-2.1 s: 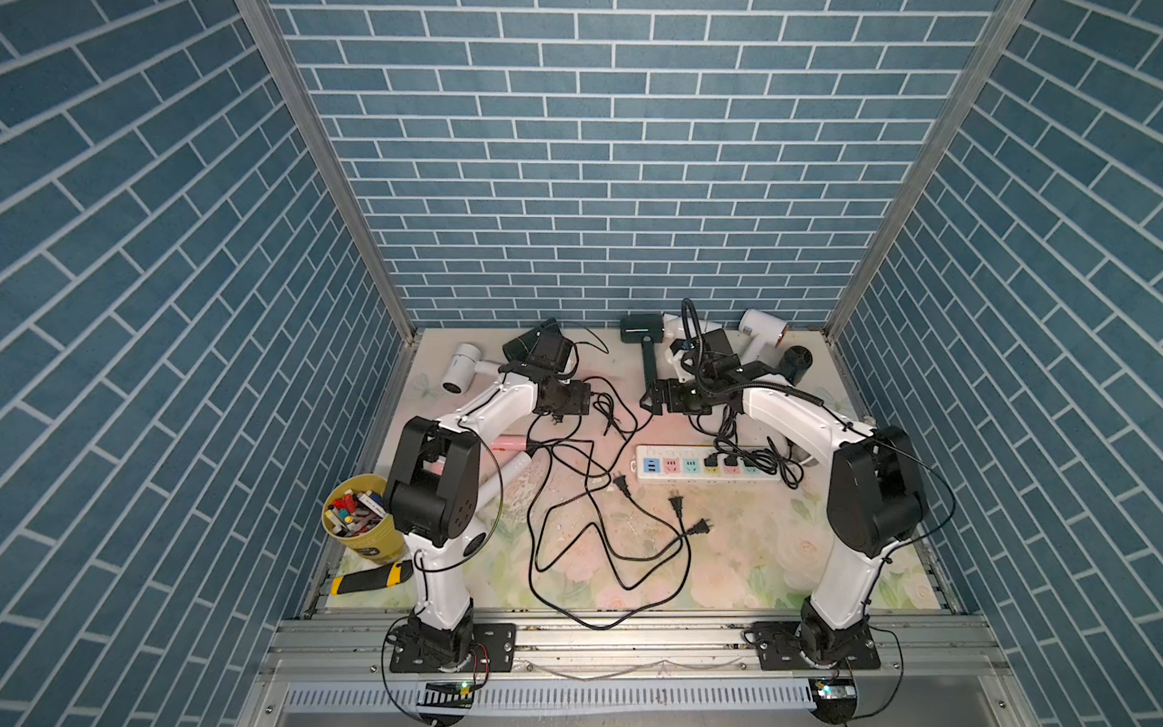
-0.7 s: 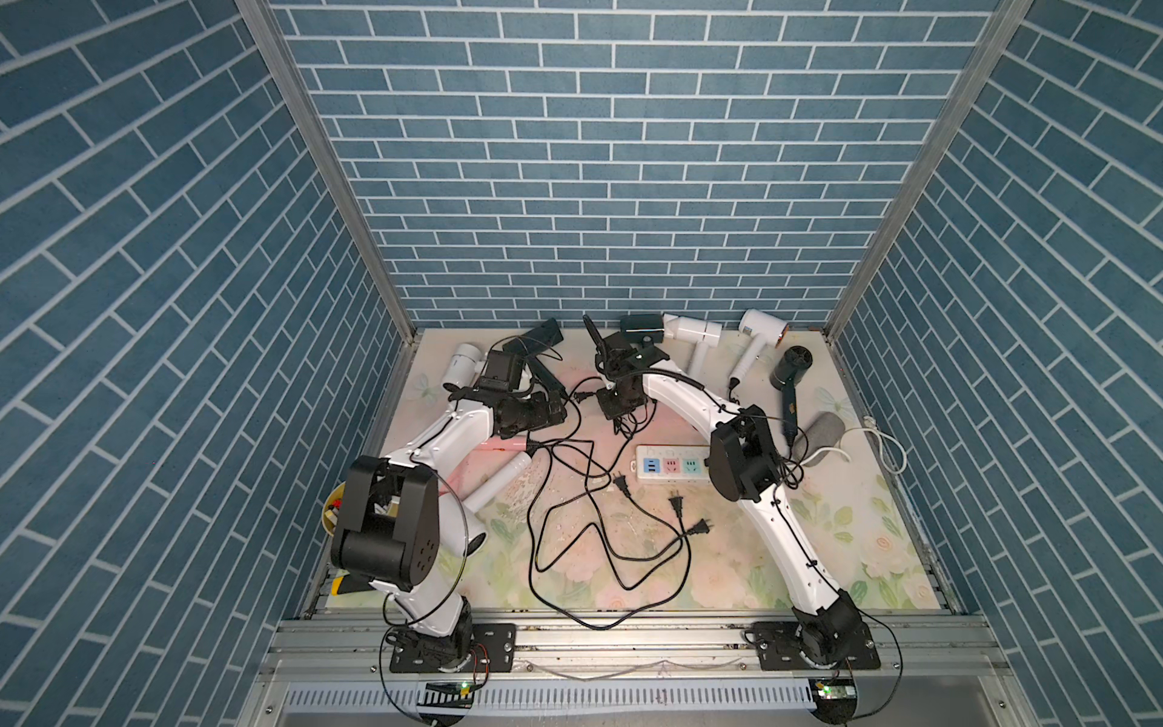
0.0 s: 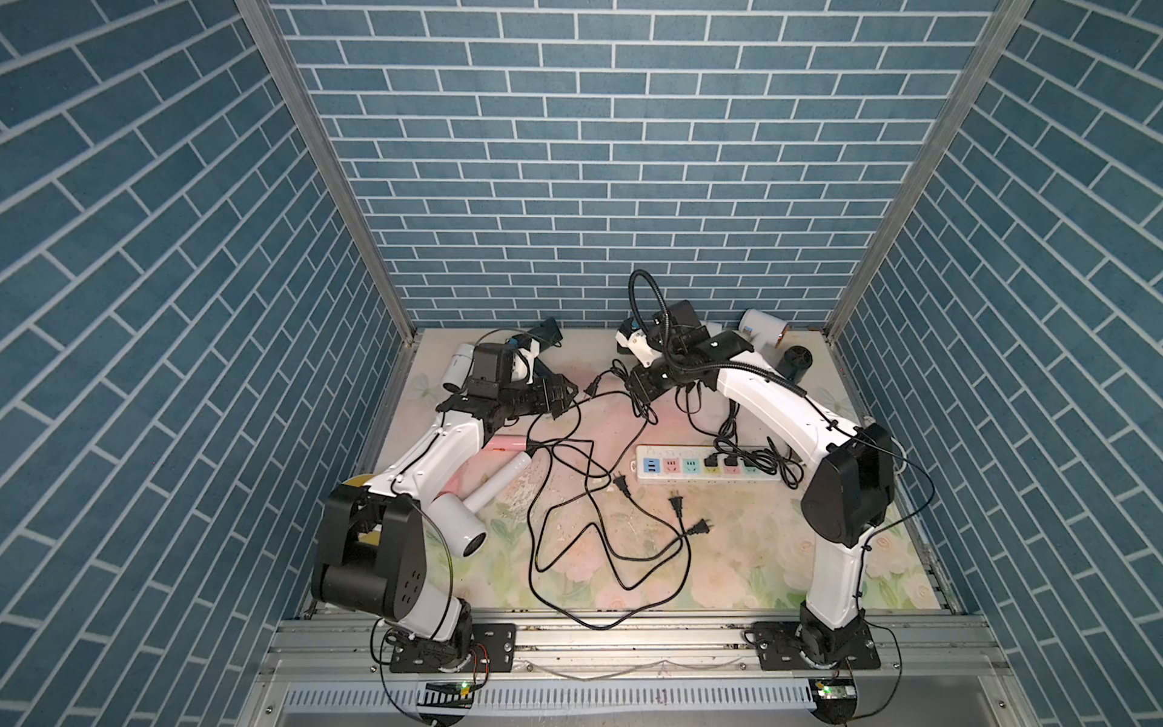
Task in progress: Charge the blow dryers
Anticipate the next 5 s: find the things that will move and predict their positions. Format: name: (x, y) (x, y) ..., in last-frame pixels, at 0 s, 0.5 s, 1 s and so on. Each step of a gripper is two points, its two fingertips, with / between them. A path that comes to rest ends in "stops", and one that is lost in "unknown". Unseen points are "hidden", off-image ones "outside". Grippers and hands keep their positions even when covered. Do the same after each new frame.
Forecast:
black plug 1: (592, 387) (603, 396) (605, 392) (612, 392) (618, 397) (634, 394) (650, 394) (656, 391) (659, 389) (679, 387) (670, 409)
robot's left gripper: (543, 393)/(576, 388) (575, 396)/(597, 393) (598, 386)/(614, 385) (610, 399)/(617, 399) (616, 400)/(622, 400) (633, 389)/(642, 391) (645, 390)/(654, 393) (647, 394)/(656, 397) (639, 392)/(663, 404) (619, 412)/(648, 423) (599, 414)/(636, 424)
robot's right gripper: (628, 386)/(630, 385) (634, 393)/(635, 392) (636, 391)/(638, 390) (641, 388)/(642, 388) (650, 381)/(652, 381) (666, 379)/(681, 382) (664, 374)/(676, 384) (652, 376)/(662, 389) (651, 382)/(655, 386) (680, 348)/(685, 349) (664, 405)/(669, 405)

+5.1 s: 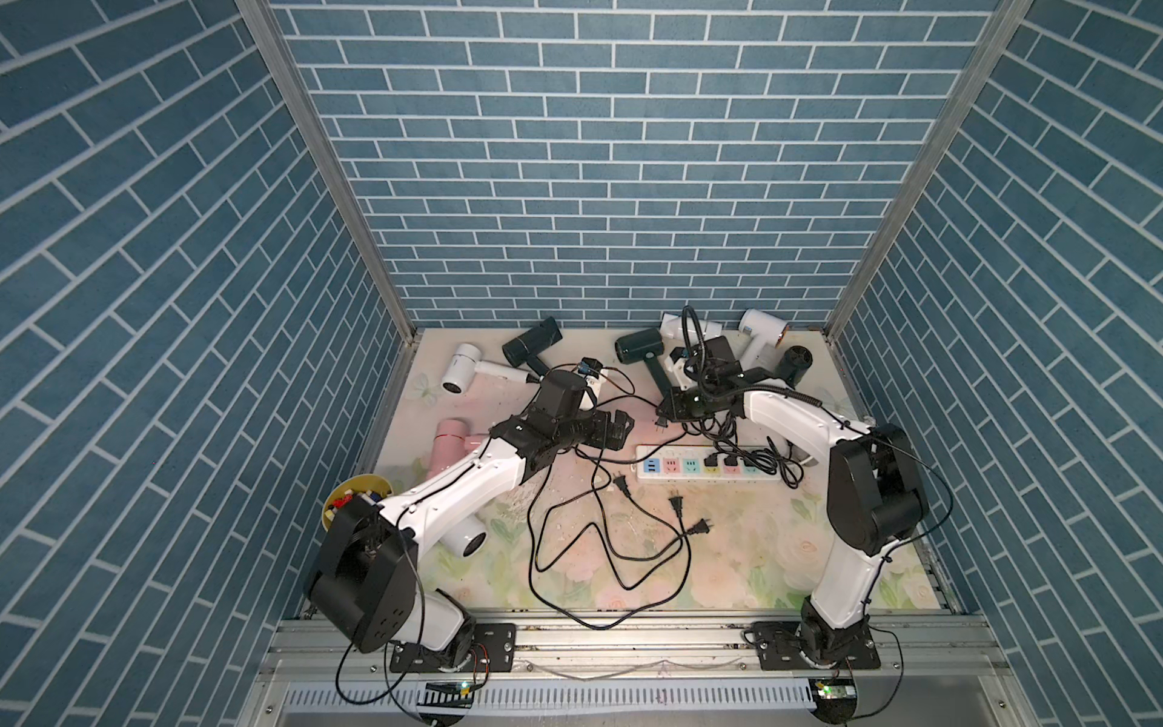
black plug 1: (663, 416) (685, 454) stops
robot's left gripper: (594, 413)/(633, 422) (575, 422)/(616, 431) (575, 420)/(616, 430) (589, 424)/(628, 435) (593, 426)/(631, 438) (606, 432)/(641, 444) (660, 442)/(683, 453) (686, 451)/(702, 460) stops
robot's right gripper: (658, 412)/(663, 412) (676, 450)/(683, 448) (678, 444)/(684, 441) (689, 444)/(694, 441) (684, 447)/(690, 445) (684, 450)/(689, 447) (689, 442)/(694, 440) (692, 436)/(695, 435) (691, 436)/(694, 436) (694, 442)/(706, 447) (692, 441)/(702, 448)

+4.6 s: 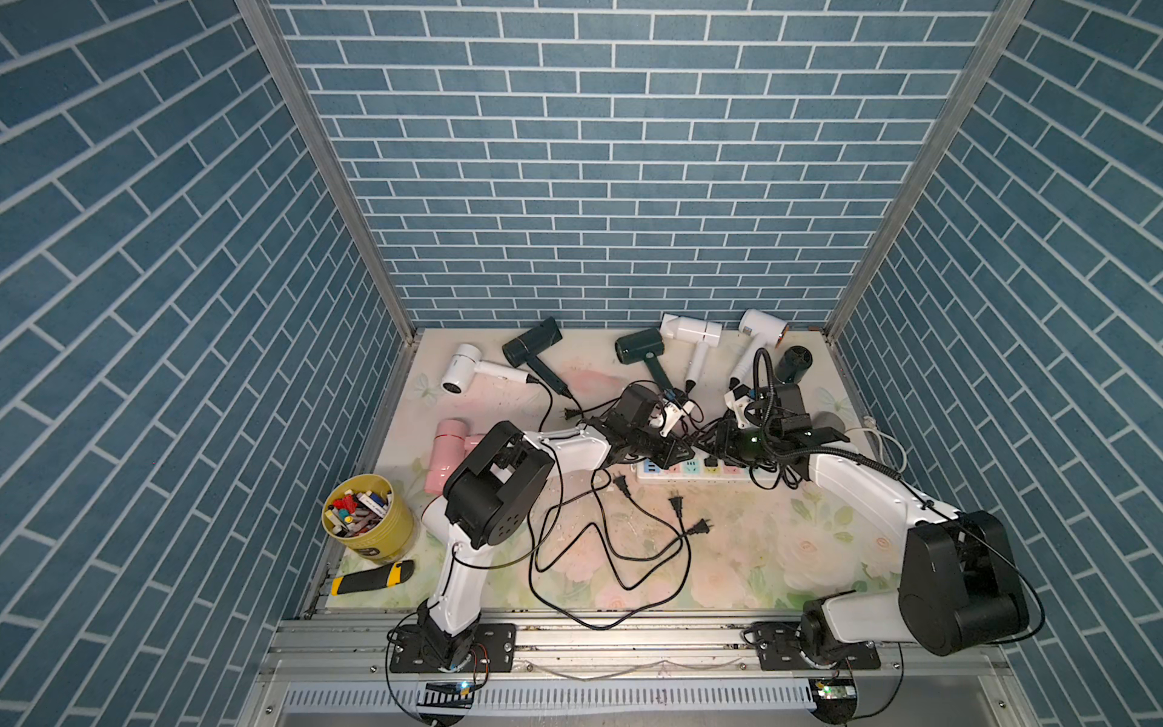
robot's left gripper: (688, 449)/(693, 453) (691, 453)/(695, 456) (690, 458)/(694, 461) (664, 430)/(696, 455) (611, 436)/(651, 458) (590, 432)/(631, 448) stops

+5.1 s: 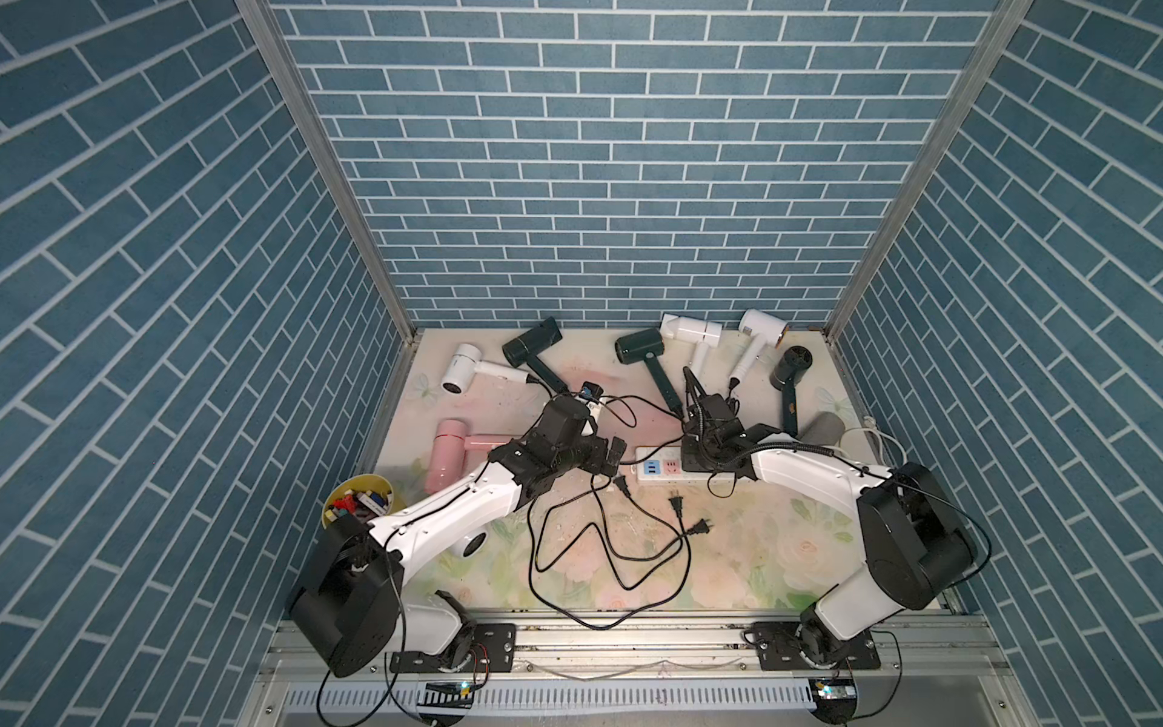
black plug 2: hidden (572, 413) (572, 413) (572, 413) (572, 413) (572, 413) (572, 413) (572, 413) (578, 405) (615, 418) (645, 427)
robot's left gripper: (583, 429)/(624, 445) (545, 423)/(591, 432) (520, 427)/(564, 423) (532, 430)/(572, 425) (542, 412)/(578, 414) (550, 413)/(583, 417) (559, 411)/(585, 414) (568, 416)/(580, 417) (579, 407)/(585, 408) (629, 410)/(635, 413) (646, 427)/(652, 431)
robot's right gripper: (689, 463)/(696, 463) (683, 462)/(698, 462) (656, 463)/(694, 458) (684, 461)/(725, 459) (702, 473)/(744, 475) (699, 473)/(742, 474) (694, 476)/(736, 477) (692, 478)/(734, 478) (695, 471)/(738, 473) (687, 446)/(711, 452) (673, 421)/(689, 435)

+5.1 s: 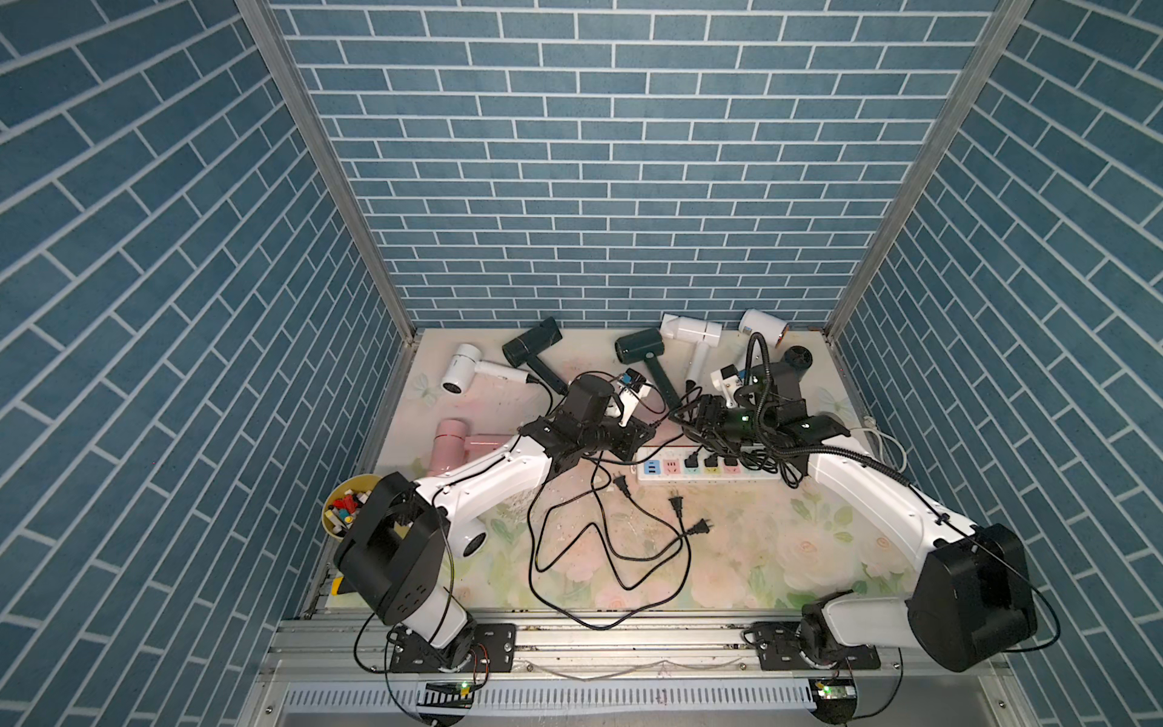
black plug 2: (649, 427) (656, 423) (661, 423) (667, 423) (674, 454) stops
robot's left gripper: (648, 428)/(653, 432) (656, 429)/(662, 433) (659, 431)/(665, 436) (641, 424)/(674, 449) (582, 415)/(627, 430) (553, 427)/(598, 433) stops
robot's right gripper: (671, 415)/(685, 430) (661, 411)/(670, 424) (656, 420)/(658, 423) (661, 421)/(663, 424) (672, 442)/(676, 443) (676, 447)/(681, 447) (670, 445)/(674, 445) stops

